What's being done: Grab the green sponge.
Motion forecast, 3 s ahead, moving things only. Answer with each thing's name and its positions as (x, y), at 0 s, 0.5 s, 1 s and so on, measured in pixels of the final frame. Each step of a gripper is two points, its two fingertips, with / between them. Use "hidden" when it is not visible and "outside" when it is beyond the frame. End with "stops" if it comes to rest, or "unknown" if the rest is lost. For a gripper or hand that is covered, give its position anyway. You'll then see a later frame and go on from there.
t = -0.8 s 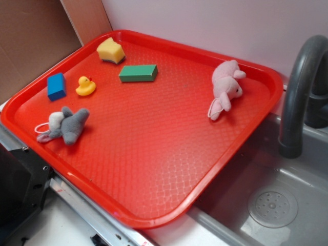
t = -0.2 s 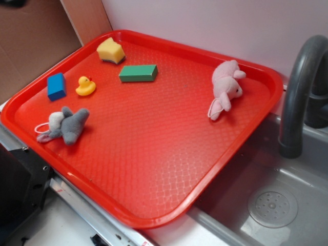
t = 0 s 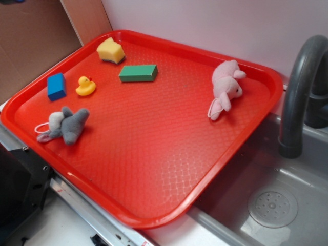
robot's right gripper: outside (68, 6)/outside (92, 26)/(127, 13) (104, 38)/(135, 26) (99, 47)/(129, 37) (107, 56)/(137, 48) (104, 44)/(123, 42)

